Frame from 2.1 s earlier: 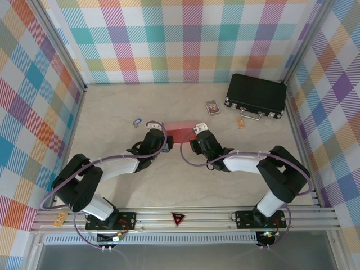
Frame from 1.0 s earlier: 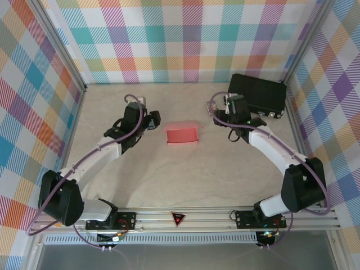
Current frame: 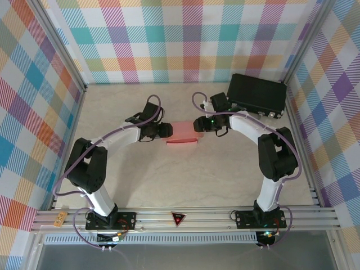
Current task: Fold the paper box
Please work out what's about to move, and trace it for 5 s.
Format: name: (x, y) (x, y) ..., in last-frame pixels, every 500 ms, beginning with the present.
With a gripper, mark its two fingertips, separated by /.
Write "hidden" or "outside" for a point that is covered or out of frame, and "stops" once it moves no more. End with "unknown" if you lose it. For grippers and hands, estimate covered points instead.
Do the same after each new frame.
pink paper box: (182, 133) (181, 134) (180, 136) (180, 139) (180, 142) (179, 143) (179, 143) (178, 142) (176, 140) stops
robot's left gripper: (161, 132)/(169, 132) (162, 139)/(169, 138) (164, 143)/(168, 142) (166, 155)/(173, 153) (153, 146)/(165, 142) (152, 147)/(165, 144) (170, 142)/(184, 153) (182, 140)/(189, 152) (183, 142)/(185, 144) (182, 139)/(188, 148) (179, 143)/(182, 147)
robot's right gripper: (195, 128)/(203, 128) (193, 134)/(200, 133) (190, 133)/(195, 133) (189, 134)/(194, 132) (194, 123)/(203, 121) (202, 138)/(210, 137) (213, 145)/(221, 147) (216, 146)/(223, 148) (214, 145)/(221, 148) stops

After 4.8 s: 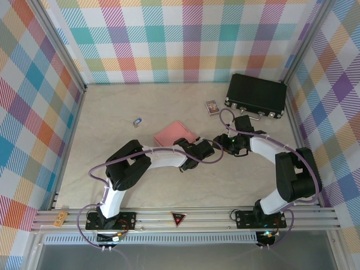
pink paper box: (175, 139) (176, 137) (176, 135) (177, 134) (177, 134) (176, 134) (175, 133) (175, 131) (175, 129) (174, 127) (173, 124)
robot's left gripper: (179, 142)/(183, 151) (181, 142)/(181, 142) (183, 134)/(183, 134) (183, 135)/(183, 135) (183, 136)/(183, 136) (182, 134)/(182, 134) (179, 129)/(179, 129) (178, 126)/(179, 127) (172, 120)/(175, 122) (165, 107)/(171, 111) (158, 103)/(167, 109)
robot's right gripper: (213, 146)/(220, 149) (213, 145)/(220, 148) (204, 147)/(209, 150) (194, 143)/(199, 147) (190, 135)/(195, 139) (192, 136)/(197, 140) (192, 135)/(197, 140) (192, 135)/(197, 140) (192, 134)/(197, 139) (192, 133)/(198, 138) (192, 127)/(199, 131)

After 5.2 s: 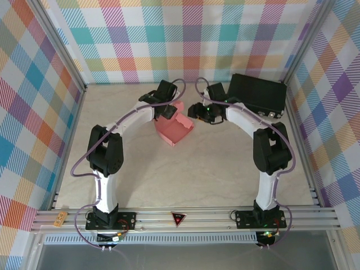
pink paper box: (173, 123) (174, 122) (175, 121) (177, 119) (181, 126) (182, 129) (182, 129) (183, 128) (185, 130) (187, 130) (189, 132)
robot's left gripper: (159, 103)/(169, 110) (150, 98)/(166, 106) (155, 111)/(168, 117) (156, 110)/(164, 113) (162, 113)/(169, 115) (166, 116)/(176, 119) (151, 112)/(169, 114) (154, 138)/(167, 134) (165, 138)/(173, 136) (169, 138)/(174, 137) (168, 140)/(174, 139)
robot's right gripper: (189, 115)/(197, 118) (186, 119)/(193, 118) (186, 120)/(192, 120) (190, 123)/(192, 122) (197, 135)/(199, 135) (197, 141)/(202, 141) (196, 138)/(204, 138) (198, 136)/(204, 136) (199, 138)/(203, 138) (198, 138)/(203, 138) (198, 136)/(206, 137)

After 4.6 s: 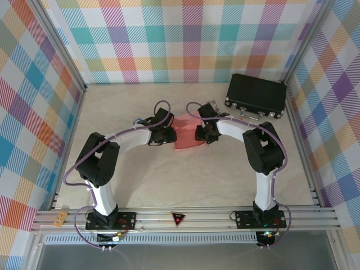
robot's left gripper: (169, 139)/(174, 138) (168, 140)/(174, 139) (167, 136)/(176, 136) (170, 132)/(175, 132) (172, 131)/(174, 132) stops
robot's right gripper: (198, 138)/(205, 139) (198, 136)/(206, 137) (199, 135)/(207, 136) (200, 135)/(207, 136) (201, 134)/(207, 135) (205, 136)/(207, 136) (205, 135)/(207, 135) (205, 132)/(207, 132) (203, 132)/(207, 131) (203, 137)/(209, 137) (204, 141)/(213, 141)

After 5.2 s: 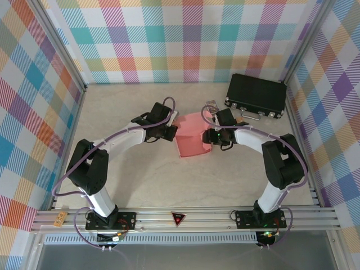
robot's left gripper: (173, 133)/(173, 133) (173, 133)/(174, 133) (174, 133)/(174, 133) (173, 133)/(173, 133) (173, 133)/(173, 133) (173, 133)/(173, 133) (172, 133)/(176, 134) (166, 126)/(180, 133) (146, 114)/(165, 120) (125, 120)/(136, 119) (128, 122)/(134, 121)
robot's right gripper: (205, 140)/(215, 141) (209, 140)/(218, 141) (207, 146)/(211, 146) (208, 145)/(210, 145) (209, 144)/(211, 144) (209, 143)/(211, 143) (206, 145)/(213, 145) (204, 144)/(215, 144) (208, 138)/(219, 139) (221, 136)/(232, 138) (221, 139)/(232, 141)

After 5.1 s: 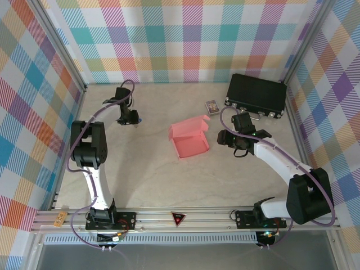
key with blue tag: (137, 122) (137, 122) (135, 121) (157, 128) (177, 138) (188, 143) stops
robot's left gripper: (129, 122)/(135, 121) (131, 122)/(135, 121) (131, 123)/(131, 123) (142, 111)/(142, 111) (182, 134)/(182, 134) (191, 139)/(191, 140) (186, 134)/(194, 138) (164, 129)/(175, 131) (160, 133)/(171, 135) (168, 131)/(173, 132) (171, 132)/(174, 132)
robot's right gripper: (221, 139)/(232, 141) (221, 139)/(232, 141) (220, 139)/(231, 142) (220, 140)/(232, 143) (221, 142)/(232, 145) (221, 143)/(232, 146) (219, 144)/(230, 146) (212, 134)/(221, 130) (206, 128)/(213, 123) (205, 124)/(208, 121) (204, 125)/(205, 124)

